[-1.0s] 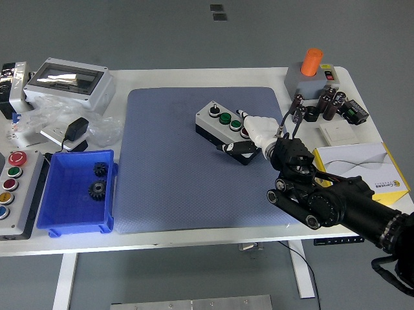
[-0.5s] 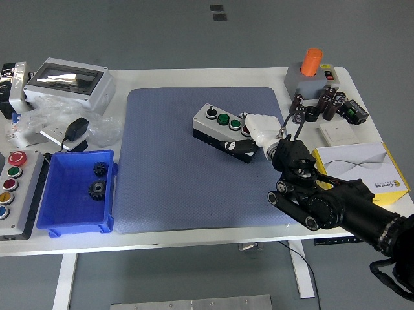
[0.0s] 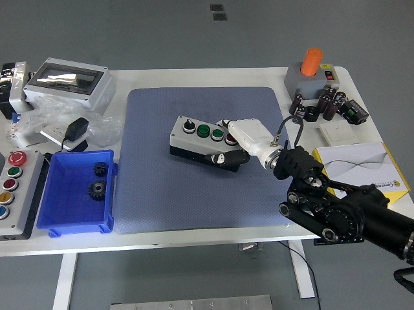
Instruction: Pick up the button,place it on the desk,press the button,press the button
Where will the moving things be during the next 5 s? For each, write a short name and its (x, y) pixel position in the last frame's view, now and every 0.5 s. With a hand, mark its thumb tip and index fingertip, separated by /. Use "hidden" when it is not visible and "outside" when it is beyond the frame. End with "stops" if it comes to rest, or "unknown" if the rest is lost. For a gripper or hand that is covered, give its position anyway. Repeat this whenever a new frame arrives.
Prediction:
grey button box: (208, 143) (195, 169) (197, 172) stops
white robot hand: (205, 158)/(217, 123) (197, 184)/(199, 146) (200, 187)/(200, 150) (199, 185)/(195, 139) (222, 165)/(211, 109) (220, 161)/(204, 137) (219, 162)/(204, 154) (219, 166)/(206, 160) (217, 150)/(202, 144) (218, 137)/(203, 120) (211, 170)/(200, 127)

